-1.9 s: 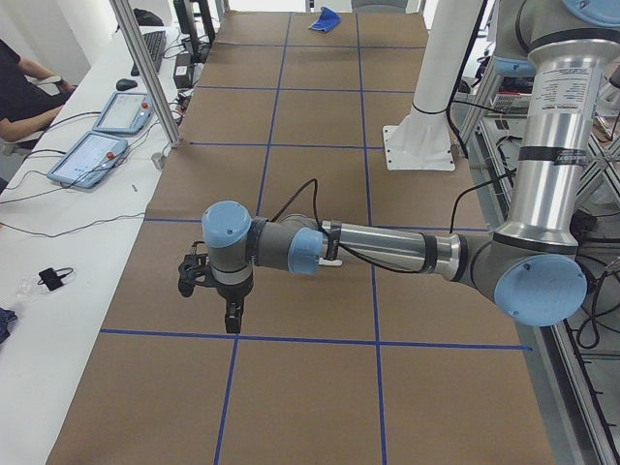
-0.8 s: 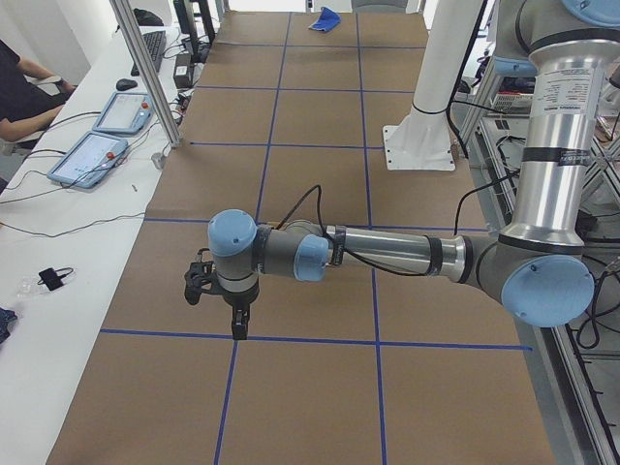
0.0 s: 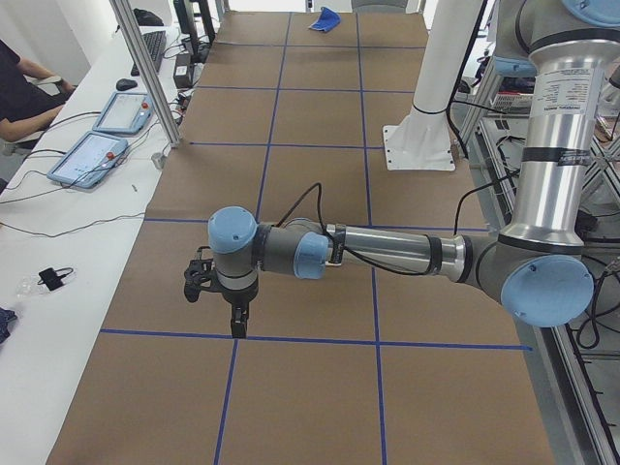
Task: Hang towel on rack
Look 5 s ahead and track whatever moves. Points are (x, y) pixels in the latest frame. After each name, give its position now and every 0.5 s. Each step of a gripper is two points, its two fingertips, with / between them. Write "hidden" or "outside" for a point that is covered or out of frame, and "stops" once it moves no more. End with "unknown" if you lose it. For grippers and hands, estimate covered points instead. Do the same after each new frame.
robot's left gripper: (242, 333)/(246, 299) (241, 332)/(245, 298) (236, 327)/(241, 293) (233, 324)/(239, 290) (236, 320)/(241, 287) (237, 320)/(242, 286) (235, 316)/(241, 283) (233, 315)/(239, 282) (232, 314)/(238, 281) stops
robot's right gripper: (312, 9)/(316, 1) (311, 9)/(315, 1) (309, 12)/(312, 4) (308, 14)/(310, 6) (308, 14)/(311, 6) (313, 14)/(313, 4) (318, 11)/(317, 1) (320, 12)/(318, 4) (322, 18)/(320, 9) (329, 14)/(328, 6) (334, 15)/(335, 7)

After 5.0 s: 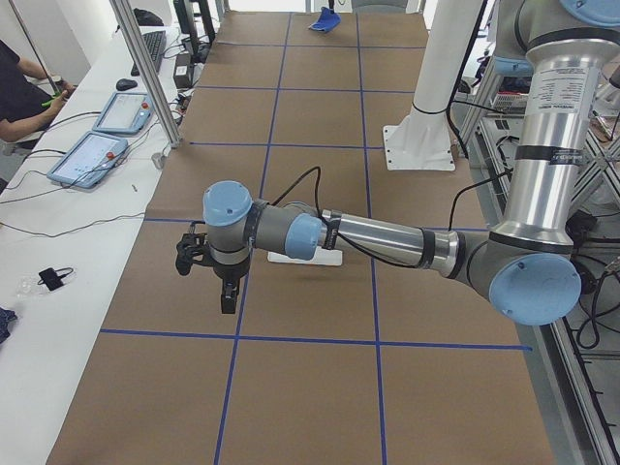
blue towel: (325, 20) (325, 20) (325, 20) (325, 20) (325, 20) (322, 20) (317, 19) (297, 17) (280, 20) (274, 25) (281, 45)
robot's left gripper: (231, 310)/(236, 277) (231, 309)/(236, 276) (231, 310)/(236, 276) (232, 311)/(237, 278) (232, 311)/(237, 278) (232, 311)/(237, 278) (232, 310)/(237, 277) (233, 311)/(237, 278) (226, 287)/(229, 256) (232, 224)/(230, 199) (255, 168)/(248, 147)
robot's right gripper: (334, 15)/(334, 7) (335, 16)/(336, 8) (335, 15)/(335, 6) (330, 13)/(331, 4) (332, 16)/(334, 8) (333, 18)/(335, 10) (329, 15)/(329, 14) (305, 7)/(305, 7) (282, 2)/(282, 2) (279, 7)/(279, 7) (291, 36)/(291, 35)

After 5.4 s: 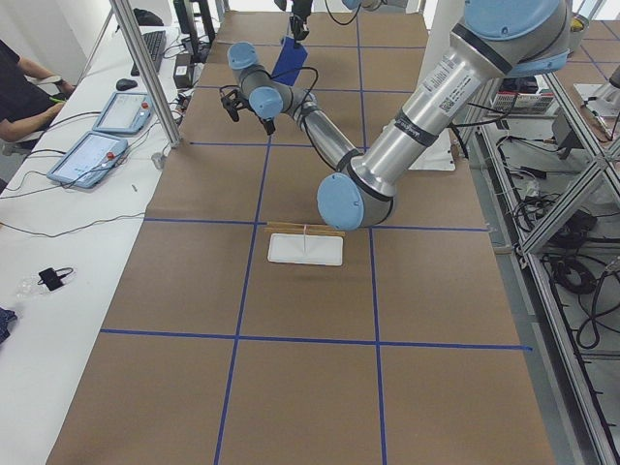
blue towel: (289, 62) (290, 72) (291, 82) (293, 82) (296, 82) (298, 82) (298, 80) (293, 85) (276, 102) (274, 131) (282, 169)
robot's left gripper: (270, 134)/(259, 116) (284, 118)/(272, 100) (291, 100)/(280, 82) (288, 96)/(276, 78) (286, 97)/(275, 80) (286, 96)/(277, 82) (279, 90)/(279, 89) (270, 87)/(270, 87) (261, 91)/(261, 91) (255, 116)/(255, 116) (269, 151)/(269, 151)
robot's right gripper: (296, 49)/(296, 49) (297, 59)/(297, 58) (301, 65)/(301, 64) (306, 67)/(305, 66) (309, 66)/(308, 65) (310, 66)/(309, 65) (312, 65)/(312, 64) (317, 65)/(314, 63) (317, 56)/(308, 46) (300, 46)/(295, 37) (289, 42)/(287, 33)

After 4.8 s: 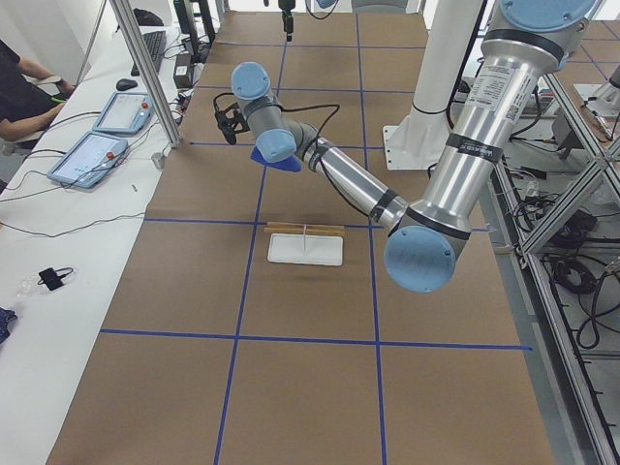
blue towel: (276, 155) (294, 198) (310, 222) (317, 229) (316, 232) (315, 234) stops
robot's left gripper: (262, 136)/(262, 136) (289, 190)/(289, 189) (301, 234)/(301, 234) (304, 256)/(304, 256) (297, 268)/(292, 258) (286, 290)/(277, 261) (264, 333)/(266, 300) (255, 350)/(265, 317) (244, 340)/(252, 306) (246, 336)/(253, 302) (246, 335)/(252, 301)
robot's right gripper: (290, 42)/(287, 33) (289, 42)/(288, 34) (289, 42)/(289, 34) (288, 41)/(288, 33) (288, 41)/(288, 33) (288, 39)/(289, 31) (290, 34)/(291, 25) (300, 14)/(301, 6) (311, 10)/(311, 3) stops

